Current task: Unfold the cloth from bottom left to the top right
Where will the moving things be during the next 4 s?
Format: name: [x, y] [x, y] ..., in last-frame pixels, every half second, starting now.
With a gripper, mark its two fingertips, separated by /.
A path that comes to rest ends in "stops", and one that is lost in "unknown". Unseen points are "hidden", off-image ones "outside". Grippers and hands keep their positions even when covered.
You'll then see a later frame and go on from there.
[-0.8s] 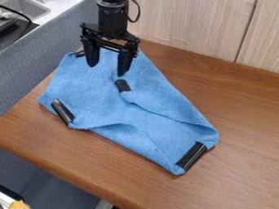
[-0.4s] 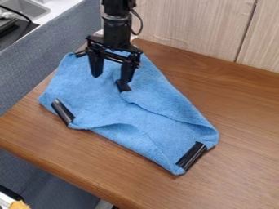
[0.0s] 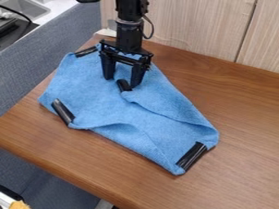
blue cloth with black taped corners: [128, 106] [128, 106] [128, 107] [128, 106] [144, 103] [153, 103] [155, 106] stops
black robot gripper: [108, 79]/[134, 87] [113, 79]/[131, 83] [116, 78]/[126, 80] [131, 66]/[137, 69] [174, 50]/[181, 53] [194, 53]/[203, 55] [196, 66]/[207, 69] [193, 72]/[213, 78] [189, 64]/[218, 73]

